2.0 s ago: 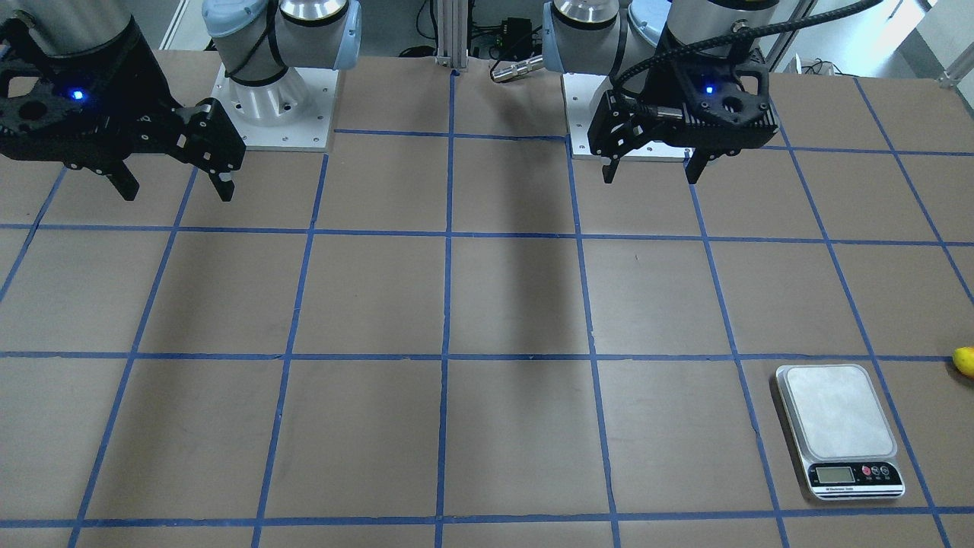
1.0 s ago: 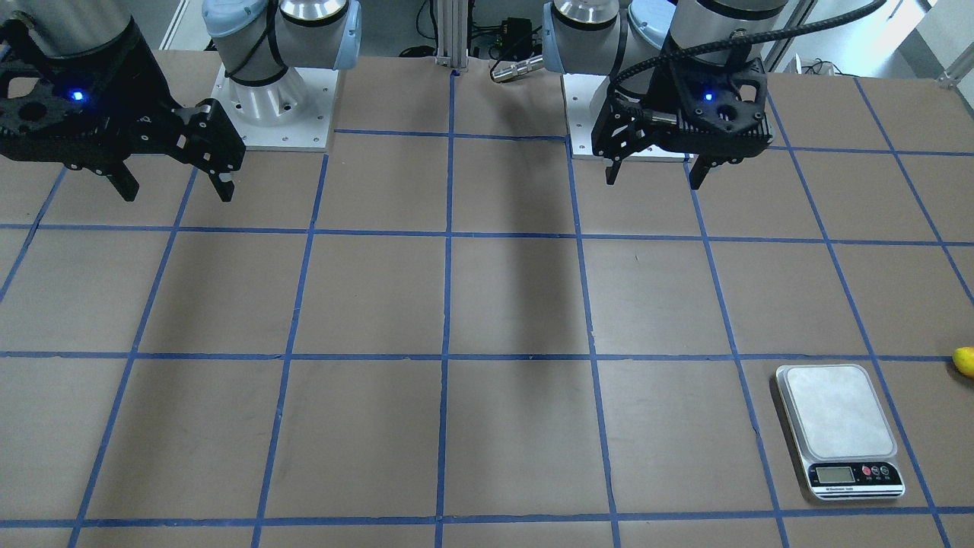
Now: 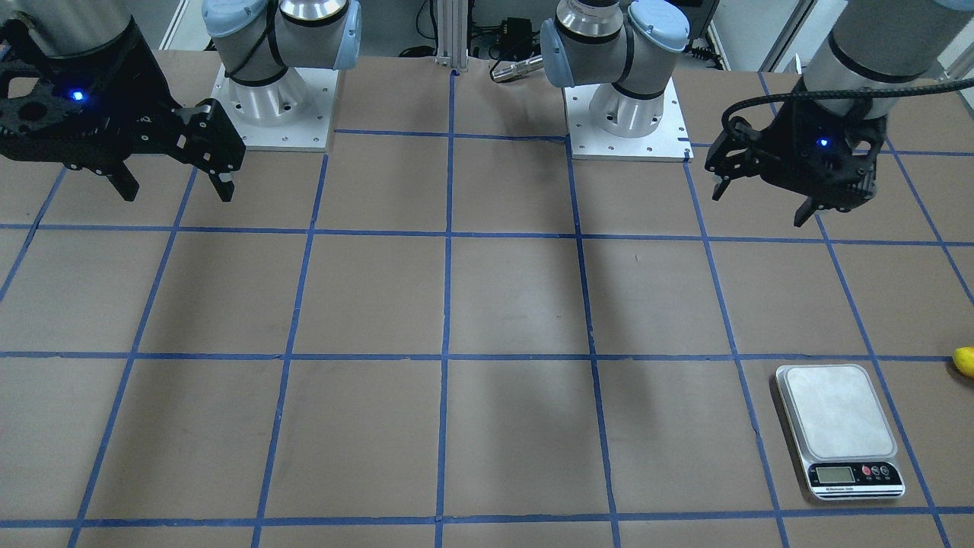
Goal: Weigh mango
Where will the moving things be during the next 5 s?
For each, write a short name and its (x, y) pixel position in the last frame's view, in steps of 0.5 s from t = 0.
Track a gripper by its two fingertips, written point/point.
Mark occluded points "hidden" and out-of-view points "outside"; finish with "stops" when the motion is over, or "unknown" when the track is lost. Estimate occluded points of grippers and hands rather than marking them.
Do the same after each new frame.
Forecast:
robot's left gripper: (794, 220)/(720, 197) (898, 251)/(828, 219) outside/(912, 273) outside outside outside outside outside outside outside/(972, 337) outside/(967, 343)

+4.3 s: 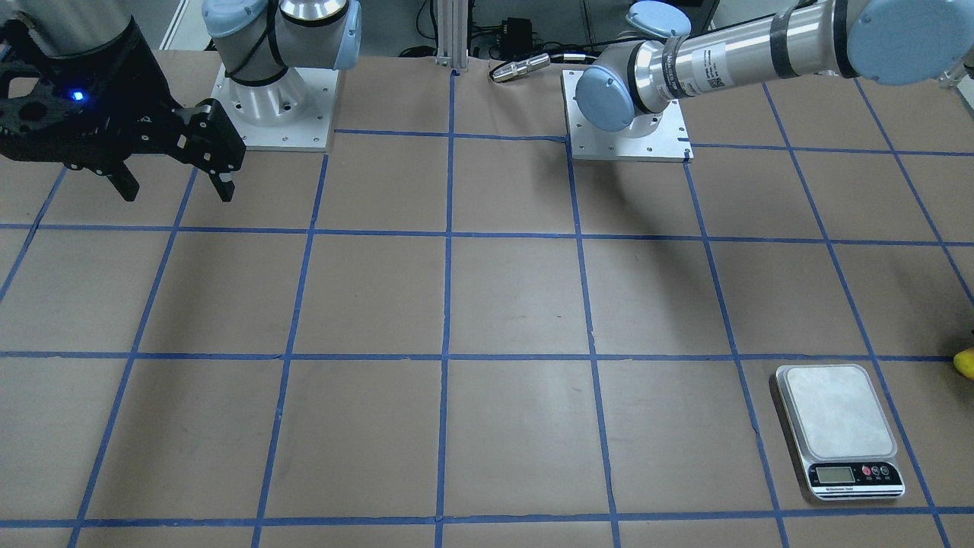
red-yellow mango: (968, 364) hidden hidden hidden (954, 385) (902, 399) (875, 408) (865, 412) (856, 416) stops
robot's left gripper: outside outside/(967, 340) outside outside outside/(966, 372) (907, 428)/(891, 389) (864, 439)/(849, 401) (850, 440)/(835, 402) (872, 447)/(848, 391) (914, 404)/(887, 344) (942, 298)/(911, 236)

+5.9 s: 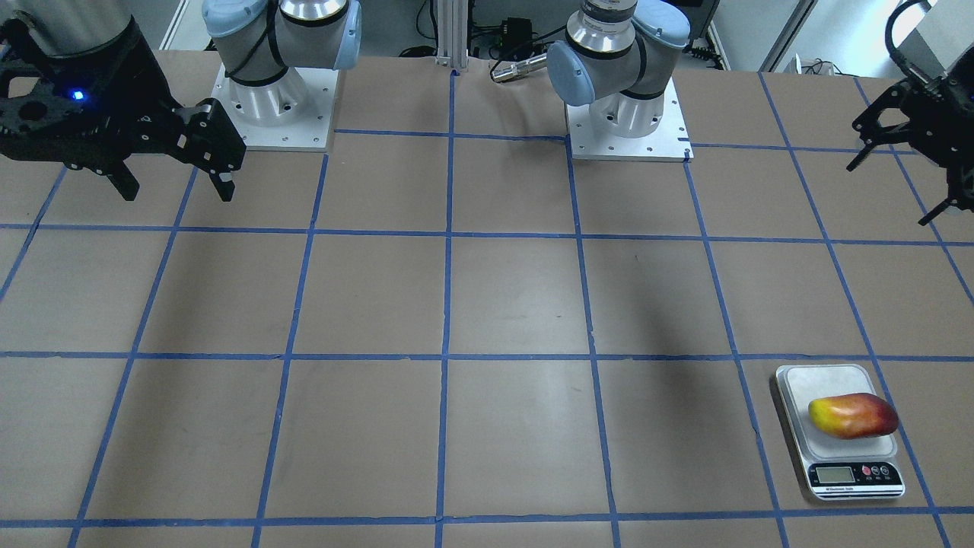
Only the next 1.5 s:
robot's left gripper: (918, 220)/(852, 172) (828, 223)/(751, 193) (732, 207)/(655, 194) (695, 195)/(619, 189)

